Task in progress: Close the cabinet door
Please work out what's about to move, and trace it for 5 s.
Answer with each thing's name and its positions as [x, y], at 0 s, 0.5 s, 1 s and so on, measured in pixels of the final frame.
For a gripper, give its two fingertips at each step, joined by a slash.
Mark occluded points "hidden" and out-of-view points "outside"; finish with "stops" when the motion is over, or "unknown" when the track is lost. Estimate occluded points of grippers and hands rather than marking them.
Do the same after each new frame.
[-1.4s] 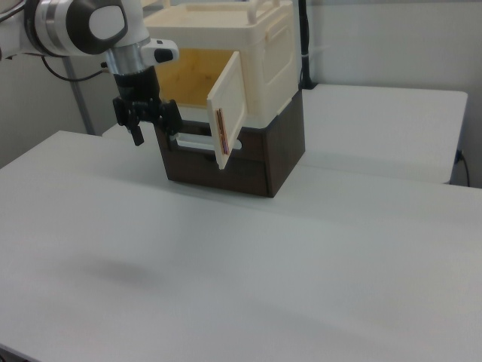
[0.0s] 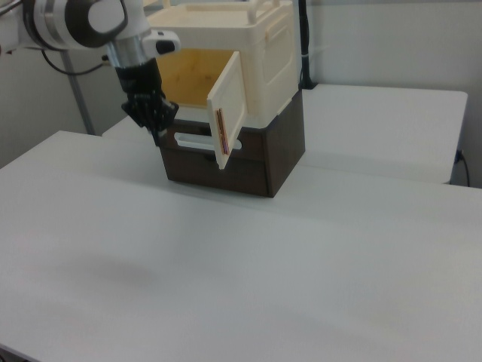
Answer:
cream cabinet door with orange handle: [228, 107] [228, 107] [228, 107] [227, 107] [203, 104] [199, 92] [198, 79] stops
gripper: [164, 145]/[163, 145] [180, 85]/[180, 85] [230, 51]/[229, 51] [249, 85]/[249, 85] [210, 85]/[210, 85] [202, 67]/[202, 67] [206, 61]/[205, 60] [208, 57]/[208, 56] [205, 80]/[204, 80] [173, 118]/[173, 118] [159, 139]/[158, 139]

